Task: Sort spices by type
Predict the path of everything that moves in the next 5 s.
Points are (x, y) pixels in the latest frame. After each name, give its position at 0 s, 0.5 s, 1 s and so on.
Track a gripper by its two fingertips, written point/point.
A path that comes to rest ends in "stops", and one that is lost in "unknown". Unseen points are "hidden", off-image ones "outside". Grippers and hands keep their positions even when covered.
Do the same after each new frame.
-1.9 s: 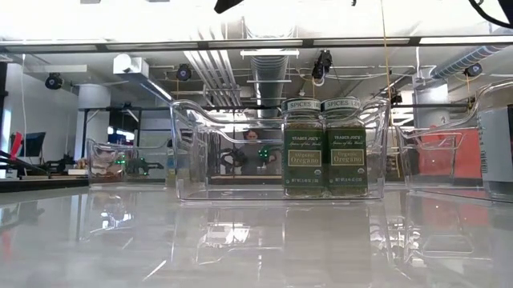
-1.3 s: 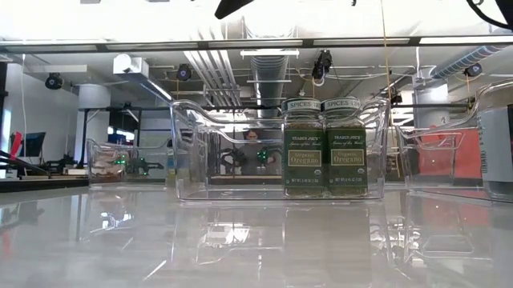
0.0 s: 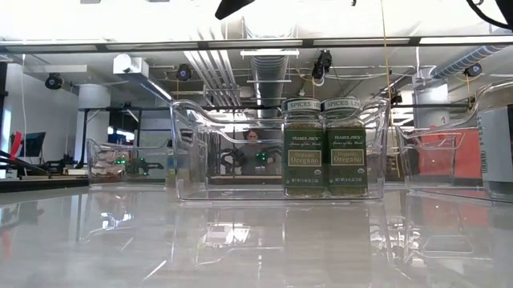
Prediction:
black-capped spice jar with yellow and blue label: hidden hidden hidden (24, 138) (80, 147) (109, 154) (121, 141) (134, 127) (140, 125) (142, 144) (147, 156)
robot's left gripper: outside outside outside (25, 120)/(18, 110) (81, 133)/(90, 128) (110, 149)/(120, 145) (123, 151)/(134, 149) (123, 121)/(134, 116) (139, 102)/(149, 99) (138, 130)/(150, 128) (143, 144)/(155, 141)
robot's right gripper: (191, 8)/(217, 25) (191, 6)/(217, 23) outside/(223, 12) (215, 25)/(229, 35) (231, 60)/(237, 63) (239, 69)/(246, 71) (247, 75)/(253, 76) (250, 73)/(255, 74) (258, 71)/(263, 74) (262, 66)/(269, 71) (263, 66)/(269, 71)

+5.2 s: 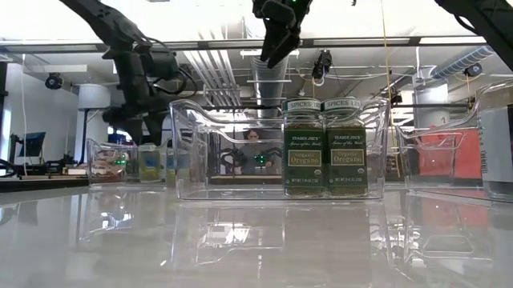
robot's left gripper: (145, 148)/(157, 146) (149, 152)/(162, 149) (147, 152)/(164, 148) (152, 127)/(170, 122) (163, 82)/(175, 67) (94, 45)/(85, 13) outside outside outside outside outside
robot's right gripper: (263, 66)/(269, 71) (263, 66)/(270, 72) (265, 66)/(271, 72) (263, 61)/(269, 68) (237, 46)/(247, 61) (207, 8)/(226, 33) outside outside outside/(200, 2) outside/(208, 19) outside/(209, 26)

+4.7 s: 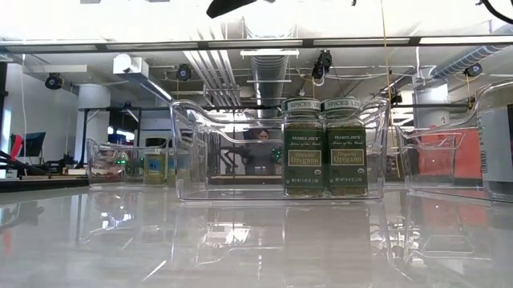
yellow-capped seasoning bottle: hidden hidden hidden (55, 104) (110, 110) (177, 117) (229, 126) (257, 140) (254, 148) (238, 157) (234, 159)
robot's left gripper: outside outside outside (37, 86)/(5, 91) (113, 104)/(100, 109) (183, 107)/(178, 108) (221, 121)/(219, 121) (249, 130)/(248, 130) (247, 136)/(246, 136) (231, 145)/(228, 145) (233, 146)/(230, 147)
robot's right gripper: outside/(208, 24) outside/(209, 21) outside/(216, 1) outside/(287, 29) (288, 38)/(296, 49) (300, 40)/(305, 46) (315, 53)/(322, 65) (329, 67)/(337, 81) (337, 74)/(346, 88) (333, 75)/(341, 89) (333, 75)/(341, 89)

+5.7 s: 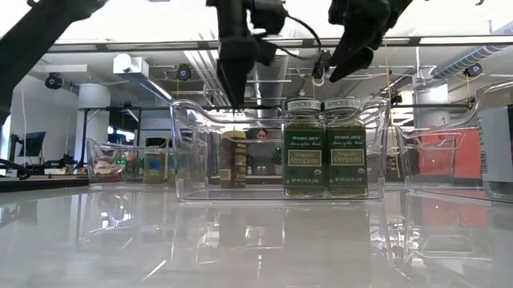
yellow-capped seasoning bottle: (233, 159) (233, 159) (233, 159) (233, 159) (237, 159) (243, 159) (248, 158) stops
robot's left gripper: (237, 110)/(239, 106) (202, 110)/(211, 108) (208, 130)/(208, 130) (209, 142)/(209, 142) (216, 149)/(216, 149) (232, 146)/(232, 146) (244, 136)/(244, 136) (217, 77)/(217, 77) (180, 46)/(180, 46) (143, 62)/(142, 58) (157, 79)/(150, 64)
robot's right gripper: (329, 73)/(330, 86) (297, 73)/(301, 87) (302, 65)/(307, 83) (308, 66)/(313, 85) (308, 66)/(313, 84) (304, 64)/(309, 82) (290, 67)/(293, 83) (261, 92)/(260, 102) (249, 128)/(244, 133) (251, 145)/(245, 148) (251, 149)/(243, 150)

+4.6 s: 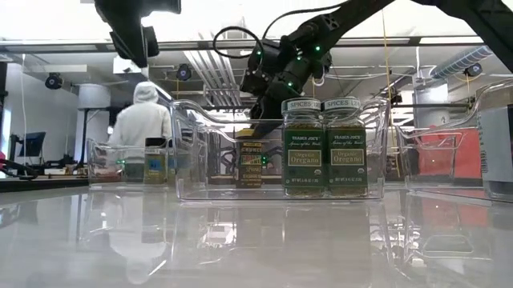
yellow-capped seasoning bottle: (248, 158) (248, 158) (259, 129) (270, 97) (315, 91) hidden hidden hidden hidden hidden hidden
robot's left gripper: (143, 66)/(141, 60) (157, 79)/(151, 63) (162, 76)/(155, 60) (172, 78)/(164, 65) (191, 75)/(179, 65) (192, 75)/(181, 65) (197, 69)/(187, 58) (208, 66)/(200, 55) (209, 67)/(201, 58) (212, 69)/(205, 60) (222, 69)/(215, 62)
robot's right gripper: (251, 147)/(245, 150) (251, 148)/(243, 150) (245, 145)/(239, 146) (258, 97)/(254, 103) (316, 66)/(314, 71) (354, 108)/(355, 109) (357, 133)/(358, 133) (354, 146)/(354, 147) (357, 149)/(356, 150) (357, 145)/(356, 146) (348, 112)/(351, 119)

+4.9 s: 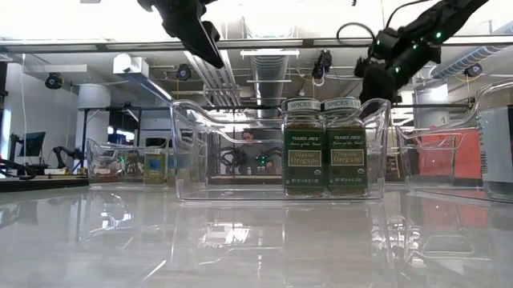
robot's left gripper: (221, 67)/(214, 60) (232, 73)/(225, 68) (214, 73)/(207, 67) (202, 66)/(198, 60) (207, 49)/(206, 41) outside outside outside outside outside outside
robot's right gripper: (350, 120)/(353, 126) (338, 65)/(339, 74) (356, 15)/(353, 37) outside outside outside outside outside outside outside outside

